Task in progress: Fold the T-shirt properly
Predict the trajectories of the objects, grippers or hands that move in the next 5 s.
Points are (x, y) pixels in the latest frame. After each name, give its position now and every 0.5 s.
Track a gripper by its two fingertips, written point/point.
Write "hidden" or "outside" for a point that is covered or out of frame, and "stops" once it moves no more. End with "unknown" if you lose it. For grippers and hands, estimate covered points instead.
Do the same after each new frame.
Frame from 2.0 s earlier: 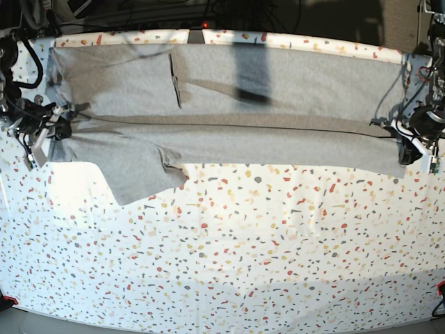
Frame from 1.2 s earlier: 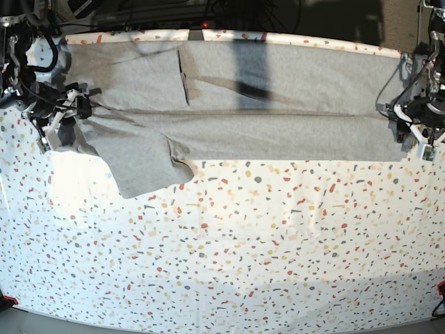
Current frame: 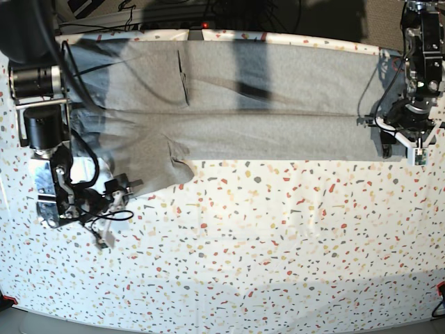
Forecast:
robot's left gripper: (405, 156)/(385, 157) (405, 156)/(385, 157) (405, 156)/(385, 156) (405, 156)/(385, 156) (405, 156)/(385, 156) (405, 157)/(386, 157) (406, 158)/(386, 158) (418, 148)/(399, 148) (420, 123)/(405, 124) (402, 124)/(390, 126) (388, 122)/(387, 123)
robot's right gripper: (131, 203)/(117, 210) (136, 193)/(122, 199) (134, 203)/(133, 204) (142, 178)/(141, 179) (167, 121)/(165, 123) (180, 91)/(179, 93) (202, 72)/(192, 89) (160, 120)/(147, 135) (149, 122)/(136, 134) stops

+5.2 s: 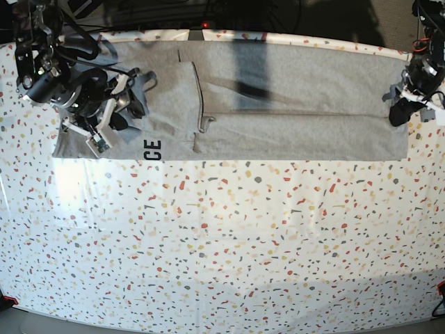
grey T-shirt: (228, 102) (267, 103) (293, 104) (281, 104) (268, 104) stops
robot's left gripper: (389, 123)/(388, 123) (434, 124)/(432, 124) outside (387, 133)/(385, 133) (323, 130)/(320, 130) (323, 138)/(308, 134) (357, 125)/(342, 121) (308, 79)/(298, 72) (354, 105)/(341, 99) (347, 95)/(334, 89) (280, 63)/(269, 56)
robot's right gripper: (149, 119)/(136, 131) (159, 127)/(145, 139) (219, 107)/(206, 122) (221, 108)/(208, 123) (221, 108)/(208, 123) (219, 108)/(207, 123) stops

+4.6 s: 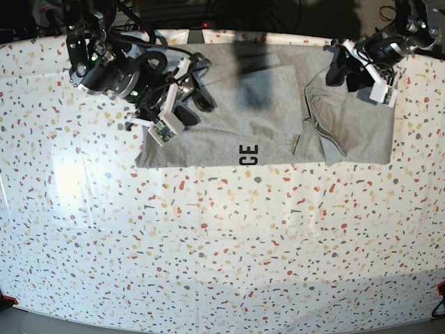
robot's left gripper: (338, 88)/(325, 82) (279, 67)/(269, 60) (344, 120)/(331, 114) (340, 142)/(338, 141) (301, 146)/(300, 145) (299, 190)/(288, 187) (358, 162)/(349, 161) (358, 143)/(349, 141) (358, 143)/(349, 141) (362, 139)/(352, 137) (372, 123)/(362, 120)
robot's right gripper: (217, 109)/(204, 124) (217, 109)/(204, 124) (217, 109)/(204, 124) (218, 109)/(205, 124) (218, 109)/(205, 124) (210, 113)/(197, 127) (152, 134)/(137, 143) (164, 118)/(144, 133) (186, 110)/(174, 119) (162, 143)/(160, 145) (194, 138)/(192, 140)

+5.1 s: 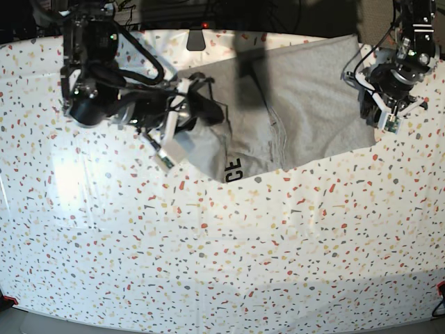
grey T-shirt: (278, 109) (308, 102) (310, 100) (313, 100) (311, 102) stops
robot's left gripper: (373, 119)/(363, 115) (364, 113)/(354, 110) (352, 111)/(343, 108) (351, 115)/(341, 112) (364, 124)/(355, 121) (398, 150)/(388, 147) (389, 146)/(377, 141) (323, 104)/(313, 94) (336, 109)/(325, 100) (332, 101)/(332, 101) (357, 121)/(339, 111)
robot's right gripper: (219, 128)/(217, 130) (335, 103)/(333, 106) (364, 106)/(362, 109) (389, 81)/(383, 95) (419, 89)/(409, 121) (273, 191)/(250, 212) (170, 187)/(147, 199) stops

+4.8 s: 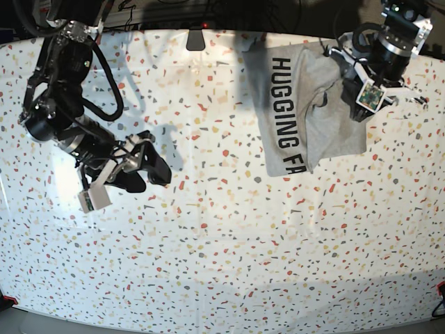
grey T-shirt: (310, 103) (310, 103) (310, 103) (320, 104) (327, 105) (327, 105) (321, 114) (311, 130) (250, 134) (250, 133) (254, 130)
robot's left gripper: (359, 119)/(359, 119) (332, 109)/(315, 96) (340, 119)/(326, 109) (399, 148)/(398, 148) (421, 140)/(408, 134) (401, 120)/(399, 120) (371, 83)/(370, 83) (343, 141)/(342, 141) (297, 188)/(296, 188) (313, 152)/(313, 152) (310, 117)/(310, 117)
robot's right gripper: (172, 186)/(150, 198) (172, 186)/(150, 198) (172, 183)/(151, 195) (171, 183)/(150, 194) (171, 181)/(150, 193) (190, 174)/(169, 188) (224, 155)/(203, 174) (222, 153)/(202, 172) (218, 156)/(197, 175) (186, 182)/(185, 183) (181, 149)/(180, 150)

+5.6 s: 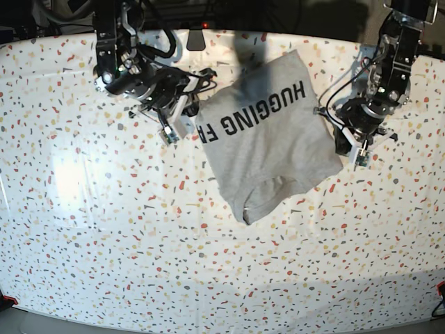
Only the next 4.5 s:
grey T-shirt: (268, 136) (280, 145) stops
robot's left gripper: (338, 150)/(338, 150) (337, 183)/(337, 183) (353, 182)/(352, 182) (374, 157)/(374, 157) (409, 108)/(409, 108) (381, 37)/(381, 37) outside outside outside outside
robot's right gripper: (211, 118)/(210, 119) (249, 98)/(249, 98) (208, 108)/(207, 109) (141, 121)/(140, 121) (93, 98)/(92, 98) (92, 27)/(91, 27) outside outside outside outside

